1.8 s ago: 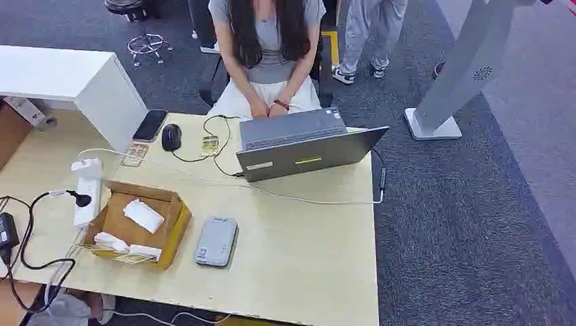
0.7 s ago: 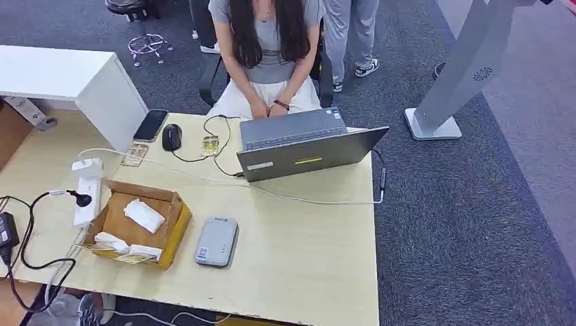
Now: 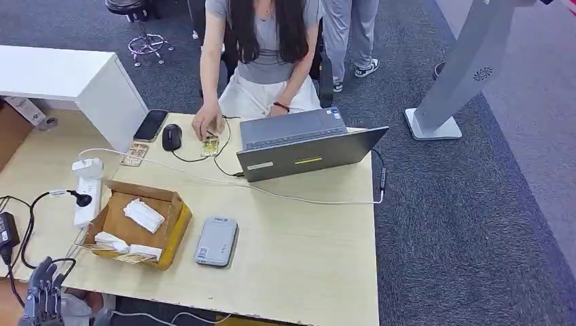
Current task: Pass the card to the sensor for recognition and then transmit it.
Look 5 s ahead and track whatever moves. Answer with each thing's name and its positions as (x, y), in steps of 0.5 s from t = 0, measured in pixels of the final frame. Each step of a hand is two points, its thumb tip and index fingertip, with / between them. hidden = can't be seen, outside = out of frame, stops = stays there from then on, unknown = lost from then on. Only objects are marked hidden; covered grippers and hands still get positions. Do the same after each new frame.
yellow printed card: (210, 145) (193, 132) hidden hidden (163, 118) (168, 131) (173, 142) (173, 143) hidden hidden hidden
yellow printed card: (134, 258) (140, 253) (137, 255) (135, 256) (138, 257) (142, 258) (145, 259) (143, 289) hidden hidden hidden
robot hand: (108, 311)/(61, 275) (94, 243)/(21, 206) (115, 195)/(80, 152) (135, 156)/(131, 107) (154, 151)/(151, 104) (167, 154)/(166, 104) (173, 157)/(174, 115) (176, 149)/(179, 130) (180, 146)/(183, 138) (196, 154)/(199, 147) (220, 176)/(224, 168)
human hand on the left: (215, 131)/(205, 139) (192, 120)/(184, 126) outside outside (167, 107)/(157, 109) (170, 117)/(162, 121) (175, 124)/(166, 129) (175, 127)/(165, 130) (176, 117)/(165, 121) (197, 115)/(190, 122) (179, 129)/(171, 137)

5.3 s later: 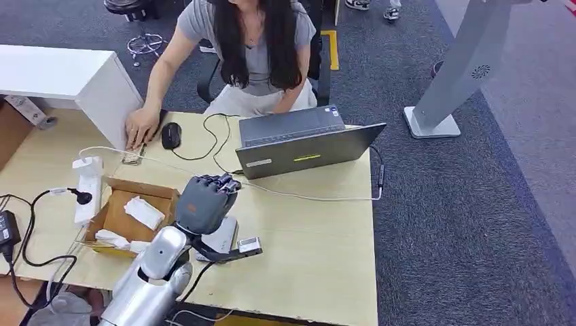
yellow printed card: (134, 153) (103, 113) (110, 160) (118, 207) (126, 255) (128, 255) stops
gray laptop: (302, 143) (302, 143) (302, 143) (302, 143) (302, 143) (304, 141) (306, 138) (304, 131) (302, 141) (301, 146) (301, 146)
robot hand: (235, 193)/(239, 185) (236, 194)/(240, 186) (236, 194)/(240, 186) (236, 194)/(240, 186) (236, 194)/(240, 186) (229, 226)/(233, 217) (222, 257)/(226, 249) (221, 275)/(226, 267) (214, 273)/(218, 265) (204, 269)/(207, 261) (197, 257)/(200, 248)
human hand on the left: (147, 140)/(136, 148) (107, 96)/(100, 106) (116, 143)/(108, 157) (125, 189)/(116, 208) (134, 236)/(124, 258) (191, 179)/(179, 200) (249, 123)/(233, 141) (259, 106)/(247, 122) (257, 113)/(244, 130) outside outside
human hand on the right: outside outside outside outside outside outside (333, 102)/(340, 111) (332, 97)/(340, 106) (334, 106)/(342, 116) (303, 112)/(308, 120) (269, 113)/(271, 120)

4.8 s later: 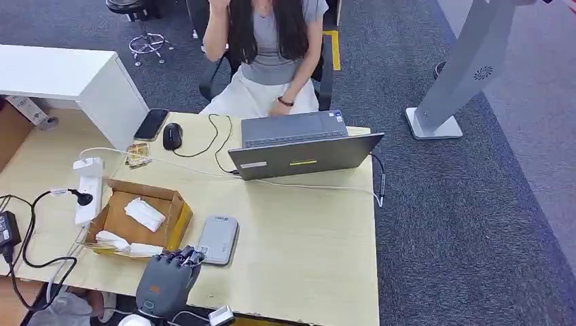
yellow printed card: hidden hidden hidden hidden hidden hidden hidden hidden hidden (155, 111) (198, 123)
yellow printed card: (131, 255) (131, 255) (131, 255) (131, 255) (131, 255) (123, 241) (123, 234) stops
yellow cardboard box with tissues: (138, 223) (138, 223) (138, 223) (138, 223) (138, 223) (120, 215) stops
robot hand: (199, 266)/(203, 257) (193, 245)/(197, 236) (203, 231)/(207, 223) (206, 231)/(209, 223) (208, 232)/(211, 224) (163, 175)/(166, 167) (128, 133)/(130, 123) (120, 124)/(121, 113) (118, 120)/(121, 108) (127, 129)/(126, 88) (143, 160)/(143, 113)
human hand on the left: outside outside (264, 111)/(260, 117) (265, 113)/(261, 119) (265, 113)/(261, 120) (257, 113)/(254, 119) (201, 102)/(194, 109) (120, 111)/(123, 124) (120, 110)/(123, 120) (153, 106)/(156, 113) (195, 109)/(189, 114)

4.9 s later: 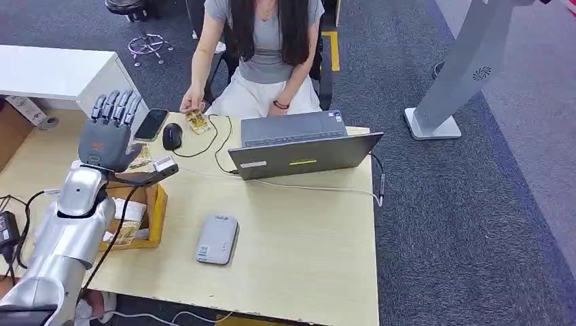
yellow printed card: (124, 233) hidden (131, 240) (137, 242) hidden hidden hidden hidden hidden (142, 249) (142, 249)
yellow cardboard box with tissues: (117, 213) (115, 213) (122, 217) (132, 220) (136, 221) stops
robot hand: (140, 146)/(139, 97) (156, 215)/(159, 177) (158, 269)/(158, 238) (152, 297)/(146, 262) (155, 295)/(150, 257) (161, 287)/(160, 248) (162, 279)/(163, 239) (163, 272)/(165, 230) (153, 274)/(156, 230) (143, 278)/(146, 231) (140, 274)/(141, 227)
human hand on the left: (194, 109)/(188, 113) (197, 107)/(194, 114) (170, 160)/(162, 168) (147, 201)/(136, 212) (128, 230)/(118, 241) (123, 236)/(112, 250) (127, 229)/(113, 247) (131, 222)/(113, 245) (187, 157)/(179, 171) (243, 94)/(246, 100) (253, 102)/(254, 107)

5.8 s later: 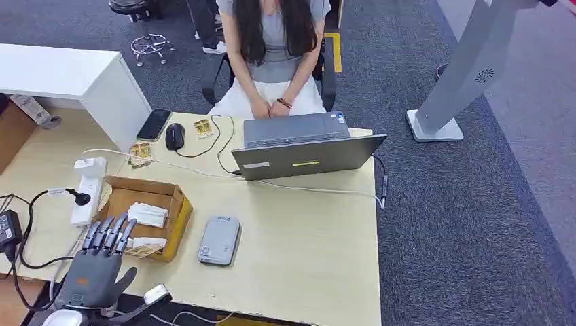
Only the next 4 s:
yellow printed card: (142, 249) (142, 249) (142, 249) (142, 255) (143, 253) (146, 219) (141, 170) (133, 119) (126, 69)
robot hand: (135, 268)/(134, 221) (140, 268)/(141, 221) (142, 259)/(142, 227) (140, 257)/(142, 245) (140, 255)/(141, 243) (143, 222)/(145, 211) (138, 174)/(140, 163) (132, 125)/(132, 112) (125, 75)/(124, 61)
human hand on the left: (268, 113)/(265, 120) (268, 113)/(265, 120) (268, 113)/(265, 120) (268, 113)/(265, 120) (268, 113)/(265, 120) (268, 113)/(265, 120) (232, 99)/(229, 107) (187, 81)/(182, 91) (141, 63)/(136, 74)

